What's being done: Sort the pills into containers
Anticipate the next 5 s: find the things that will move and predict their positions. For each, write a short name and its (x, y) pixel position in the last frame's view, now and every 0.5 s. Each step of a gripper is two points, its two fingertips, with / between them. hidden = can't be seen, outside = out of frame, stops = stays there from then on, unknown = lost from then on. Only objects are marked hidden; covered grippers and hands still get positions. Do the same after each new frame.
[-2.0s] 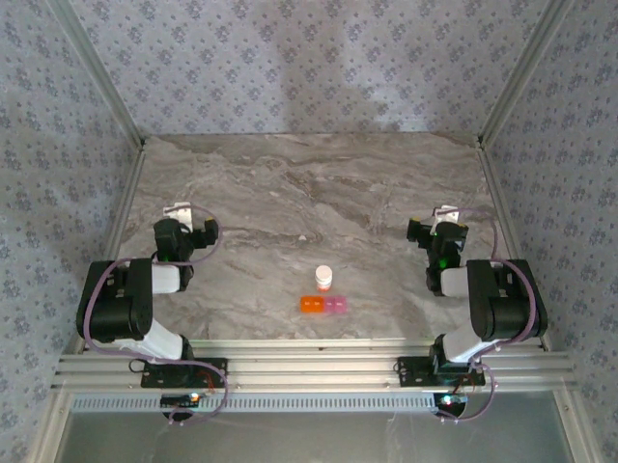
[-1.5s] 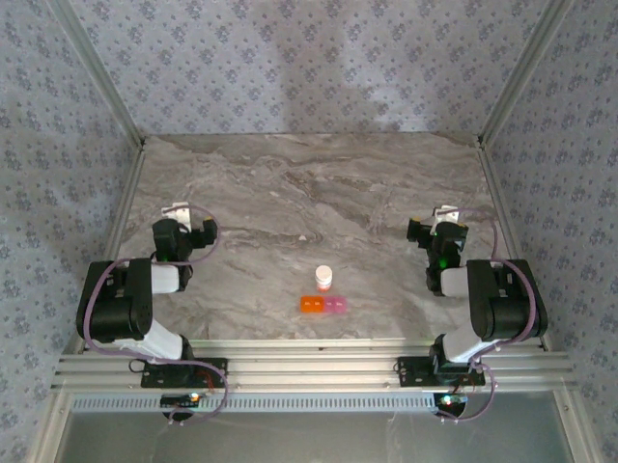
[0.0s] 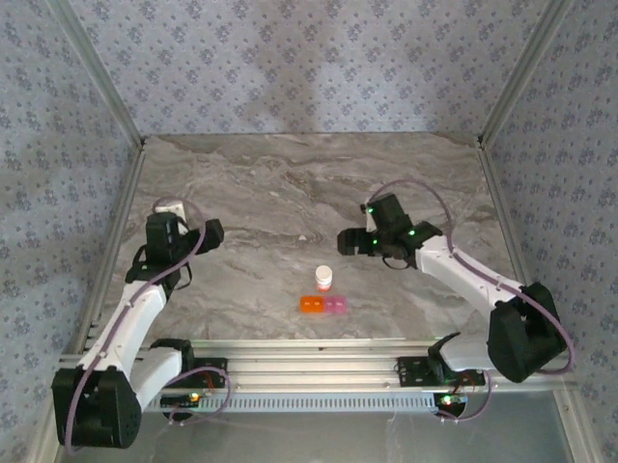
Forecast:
white pill bottle with orange label: (323, 278) (323, 278) (325, 275) (331, 265) (341, 249) (351, 233) (356, 223) stops
orange and pink pill organizer: (323, 304) (323, 304) (323, 304) (323, 304) (323, 304) (323, 304) (323, 304) (323, 304) (321, 303) (316, 294) (313, 277)
robot's left gripper: (183, 234)/(215, 224) (202, 244)/(234, 236) (212, 242)/(243, 235) (215, 244)/(247, 238) (217, 247)/(249, 241) (217, 249)/(249, 244) (220, 251)/(251, 245) stops
robot's right gripper: (343, 243)/(371, 243) (312, 265)/(341, 257) (316, 277)/(334, 271) (331, 251)/(343, 248) (350, 222)/(363, 221) (342, 218)/(368, 216) (342, 227)/(371, 222) (333, 313)/(359, 298) (328, 316)/(352, 303) (315, 303)/(339, 292) (306, 279)/(329, 272)

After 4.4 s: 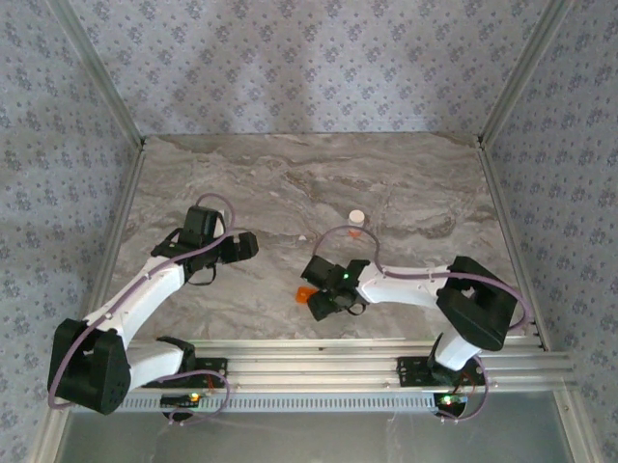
orange and pink pill organizer: (317, 300) (313, 278) (313, 277) (313, 277) (315, 276) (316, 275) (315, 270) (312, 264) (310, 258) (307, 255) (303, 253)
robot's left gripper: (222, 252)/(252, 245) (222, 252)/(252, 245) (215, 253)/(244, 240) (222, 250)/(248, 235) (224, 252)/(248, 233) (230, 249)/(250, 231) (247, 246)/(267, 229) (269, 243)/(287, 227) (281, 242)/(296, 224) (286, 240)/(301, 223) (287, 240)/(302, 222)
robot's right gripper: (319, 308)/(343, 296) (311, 286)/(335, 278) (304, 278)/(328, 271) (309, 284)/(331, 276) (315, 283)/(330, 276) (316, 282)/(327, 277) (311, 266)/(322, 263) (307, 266)/(317, 264) (304, 264)/(314, 262) (302, 263)/(312, 261) (297, 259)/(307, 258)

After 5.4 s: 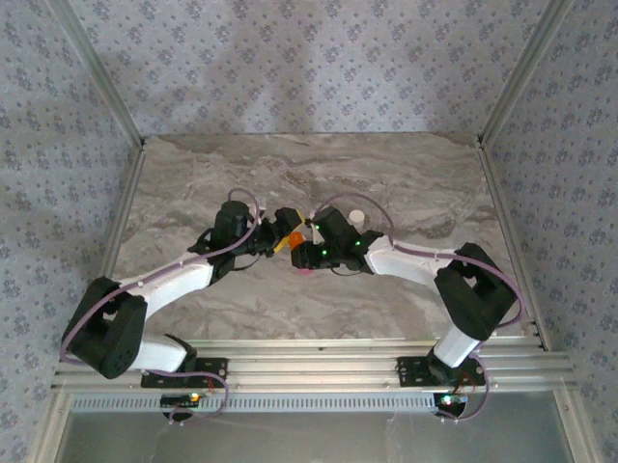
robot's left gripper: (289, 237)/(303, 220) (289, 237)/(303, 220) (287, 238)/(301, 220) (286, 237)/(301, 219) (286, 237)/(301, 219) (283, 236)/(298, 218) (279, 239)/(295, 221) (280, 241)/(295, 222) (275, 239)/(291, 220) (280, 239)/(296, 220) (280, 238)/(296, 220)

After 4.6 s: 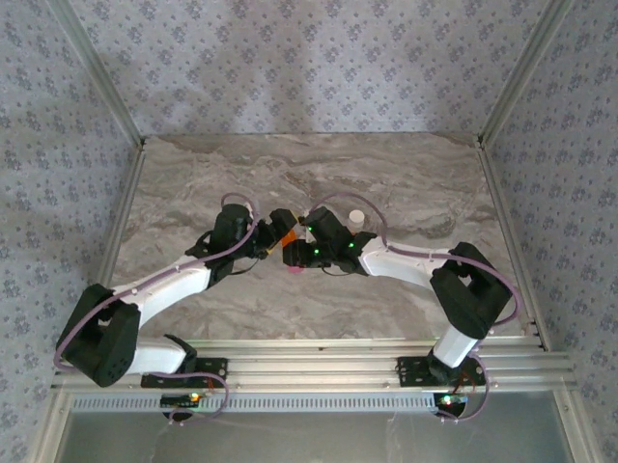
orange and pink pill organizer: (292, 251) (292, 251) (293, 251) (294, 249) (295, 245) (293, 247) (290, 249) (293, 254) (306, 262) stops
robot's left gripper: (280, 239)/(296, 220) (281, 238)/(297, 220) (282, 237)/(298, 218) (282, 232)/(297, 213) (283, 232)/(298, 213) (284, 232)/(299, 213) (284, 229)/(298, 210) (279, 220)/(292, 198) (238, 234)/(255, 212) (235, 250)/(254, 228) (241, 245)/(260, 225)
robot's right gripper: (285, 257)/(295, 257) (285, 256)/(296, 257) (286, 255)/(296, 256) (289, 254)/(298, 255) (289, 252)/(298, 253) (286, 253)/(295, 254) (284, 252)/(293, 253) (283, 257)/(293, 258) (301, 271)/(311, 269) (299, 271)/(312, 267) (303, 277)/(321, 270)

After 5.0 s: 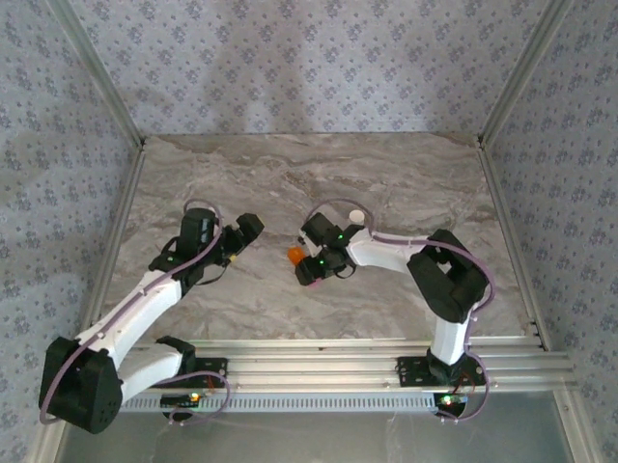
orange and pink pill organizer: (305, 265) (309, 262) (312, 258) stops
robot's left gripper: (241, 245)/(261, 225) (245, 241)/(266, 222) (249, 242)/(274, 228) (258, 256)/(288, 256) (259, 265)/(289, 270) (262, 264)/(292, 269) (263, 256)/(293, 262) (262, 245)/(292, 251) (268, 235)/(297, 241) (264, 234)/(294, 235) (258, 230)/(287, 226)
robot's right gripper: (304, 277)/(321, 270) (321, 254)/(338, 250) (316, 246)/(334, 245) (321, 256)/(339, 257) (321, 258)/(338, 258) (319, 257)/(336, 258) (317, 257)/(334, 258) (316, 257)/(332, 258) (316, 257)/(332, 258) (317, 257)/(334, 258) (317, 244)/(336, 246)

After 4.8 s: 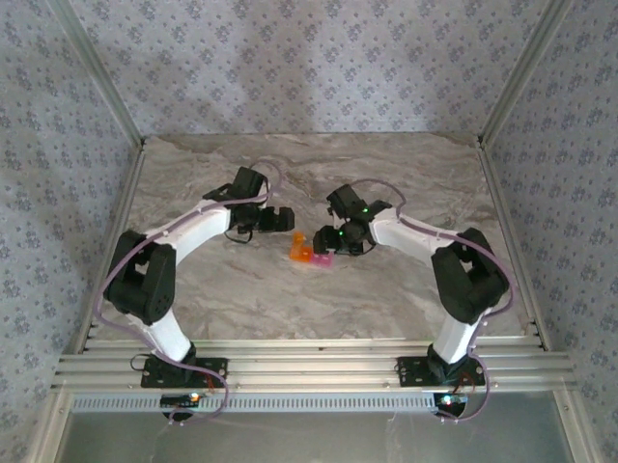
robot's left gripper: (260, 227)/(290, 224) (246, 238)/(275, 230) (246, 252)/(272, 238) (244, 266)/(271, 253) (242, 260)/(270, 247) (259, 253)/(286, 243) (280, 245)/(307, 236) (289, 247)/(316, 239) (294, 243)/(321, 233) (298, 237)/(325, 228) (278, 229)/(305, 217)
robot's right gripper: (319, 250)/(338, 252) (306, 267)/(325, 267) (301, 271)/(319, 272) (300, 258)/(317, 261) (301, 252)/(319, 255) (338, 208)/(370, 217) (375, 186)/(405, 201) (372, 195)/(395, 209) (364, 206)/(387, 217) (362, 207)/(384, 216) (353, 204)/(379, 209)

